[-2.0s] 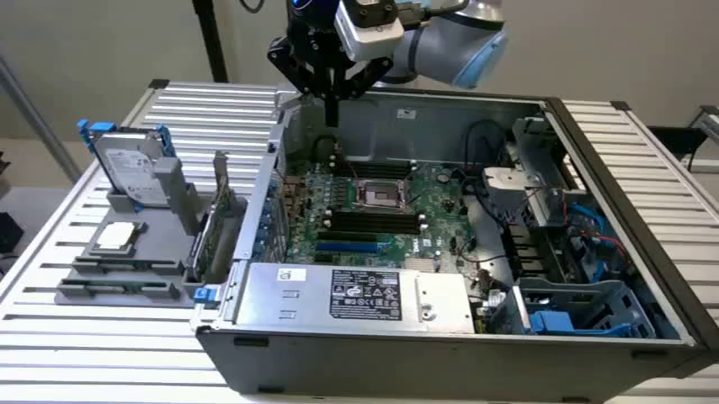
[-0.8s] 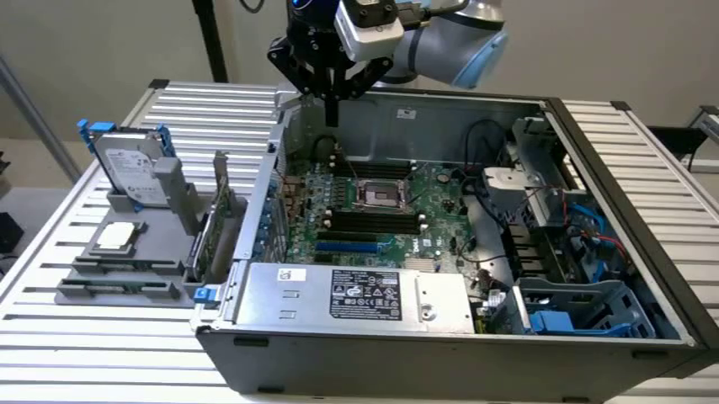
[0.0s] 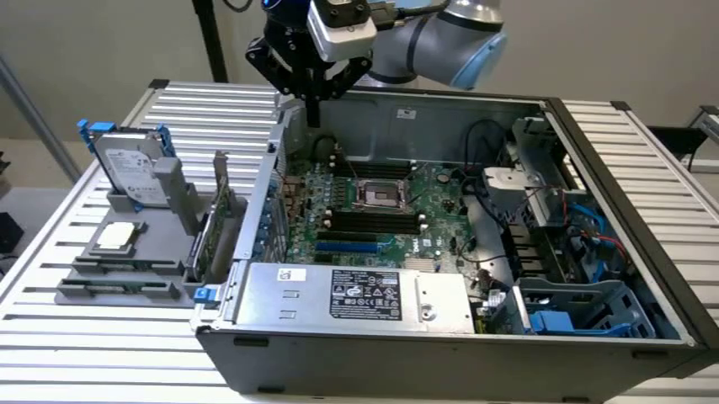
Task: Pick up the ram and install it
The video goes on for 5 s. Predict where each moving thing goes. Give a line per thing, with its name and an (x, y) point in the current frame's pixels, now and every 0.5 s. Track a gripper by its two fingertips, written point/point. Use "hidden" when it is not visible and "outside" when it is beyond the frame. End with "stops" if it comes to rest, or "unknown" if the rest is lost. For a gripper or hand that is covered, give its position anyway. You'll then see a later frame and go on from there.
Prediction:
gripper: (318, 122)/(317, 121) (298, 122)/(298, 122) (279, 123)/(278, 123) (259, 124)/(258, 124) (238, 125)/(238, 125) (218, 126)/(217, 126) (197, 127)/(197, 127) (176, 127)/(176, 127) (155, 127)/(155, 127) (137, 128)/(136, 128) (125, 130)/(124, 130)

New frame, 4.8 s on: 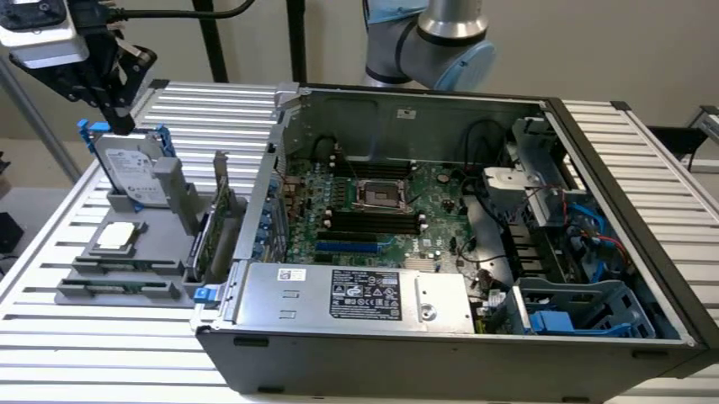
gripper: (128, 129)/(128, 129) (120, 132)/(120, 132) (113, 139)/(113, 139) (106, 151)/(106, 151) (99, 163)/(99, 163) (93, 174)/(92, 174) (87, 181)/(86, 180) (83, 185)/(82, 185) (83, 189)/(82, 189) stops

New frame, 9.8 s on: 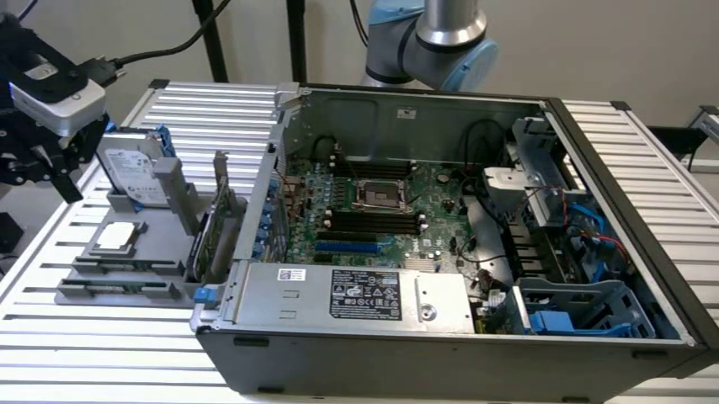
gripper: (75, 195)/(74, 195) (75, 195)/(74, 196) (74, 196)/(73, 196) (73, 196)/(73, 197) (73, 197)/(72, 197) (73, 198)/(72, 198) (73, 199)/(72, 199) (73, 200)/(73, 201) (74, 203)/(74, 203) (76, 206)/(75, 206) (78, 209)/(77, 209)

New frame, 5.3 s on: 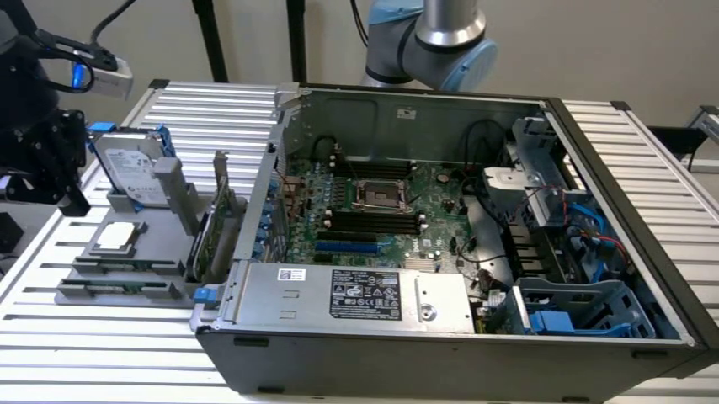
gripper: (79, 211)/(79, 211) (79, 213)/(78, 213) (81, 213)/(80, 215) (85, 207)/(76, 222) (86, 207)/(74, 226) (87, 212)/(76, 231) (89, 220)/(78, 239) (92, 227)/(82, 245) (96, 232)/(85, 250) (98, 236)/(88, 254) (101, 241)/(92, 259)

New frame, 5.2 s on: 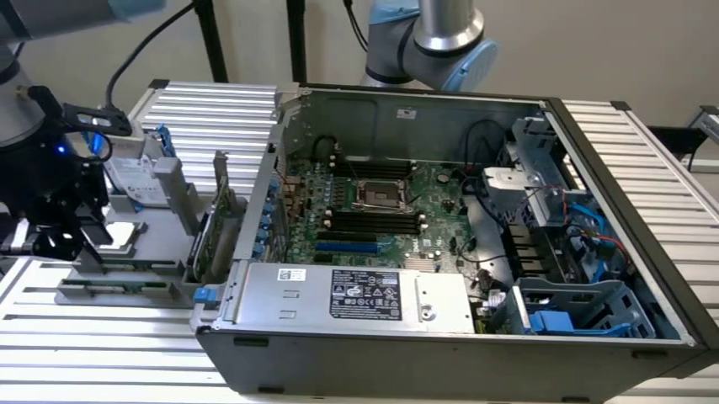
gripper: (103, 243)/(93, 261) (107, 247)/(97, 266) (110, 252)/(101, 271) (112, 257)/(103, 276) (115, 261)/(106, 280) (118, 265)/(110, 284) (121, 269)/(113, 288) (124, 272)/(116, 291) (128, 274)/(119, 292) stops

